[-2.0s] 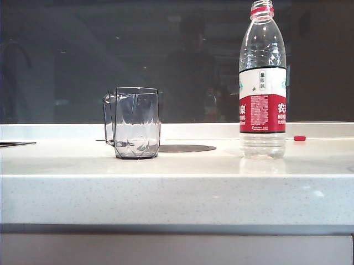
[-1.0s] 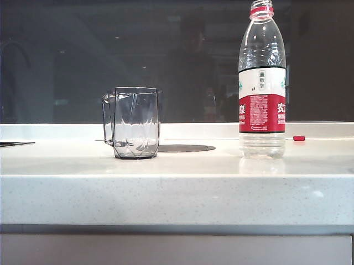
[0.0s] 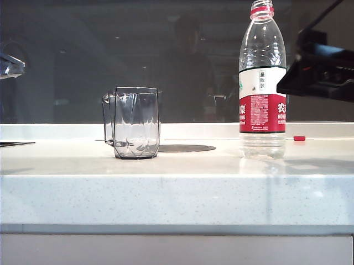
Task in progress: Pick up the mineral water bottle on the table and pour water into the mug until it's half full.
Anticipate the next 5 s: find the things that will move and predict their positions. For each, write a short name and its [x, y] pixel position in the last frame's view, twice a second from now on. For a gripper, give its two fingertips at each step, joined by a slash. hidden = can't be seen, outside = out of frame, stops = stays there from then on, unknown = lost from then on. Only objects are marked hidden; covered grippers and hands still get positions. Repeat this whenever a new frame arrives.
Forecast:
clear water bottle with red and white label: [263, 83] [263, 83] [260, 83] [257, 82] [256, 81] [236, 70] [219, 82] [214, 85] [216, 83] [218, 81] [217, 76]
robot's left gripper: [21, 68]/[21, 68] [21, 68]/[21, 68] [21, 68]/[21, 68] [21, 68]/[21, 68] [21, 68]/[21, 68] [21, 68]/[21, 68] [20, 69]/[20, 69] [14, 72]/[14, 72] [11, 73]/[11, 73] stops
robot's right gripper: [281, 84]/[335, 91] [240, 99]/[289, 106] [239, 95]/[285, 102] [230, 94]/[274, 101] [236, 95]/[266, 97] [221, 85]/[246, 78] [207, 101]/[224, 83] [211, 104]/[221, 81] [214, 96]/[222, 71] [219, 96]/[223, 71] [219, 89]/[222, 63]

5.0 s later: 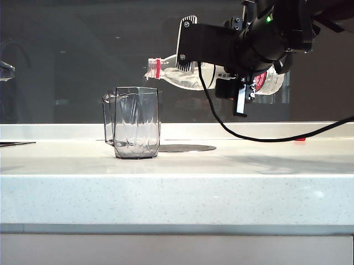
clear water bottle with red and white label: [217, 75] [219, 77] [221, 69] [222, 68] [220, 68] [220, 68] [215, 68] [216, 64] [237, 70] [266, 83] [271, 84]
robot's right gripper: [219, 89]/[222, 64] [221, 90]/[223, 64] [223, 86]/[224, 60] [225, 83]/[225, 57] [223, 82]/[224, 56] [223, 82]/[224, 55] [218, 82]/[221, 56] [213, 80]/[223, 58] [216, 67]/[238, 58] [249, 92]/[273, 94] [258, 94]/[282, 97]

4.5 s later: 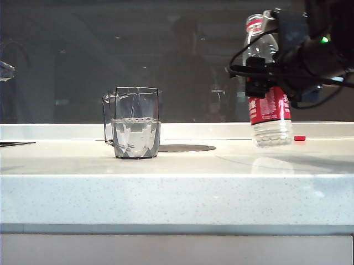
clear water bottle with red and white label: [265, 83] [270, 84] [275, 85] [277, 84] [272, 84] [269, 84] stops
robot's left gripper: [11, 73]/[11, 73] [11, 73]/[11, 73] [11, 73]/[11, 73] [11, 73]/[11, 73] [11, 73]/[11, 73] outside outside outside outside outside outside
robot's right gripper: [249, 92]/[273, 94] [258, 93]/[283, 97] [255, 96]/[285, 99] [250, 97]/[293, 102] [255, 97]/[301, 107] [263, 64]/[320, 81] [298, 2]/[302, 4] outside stops

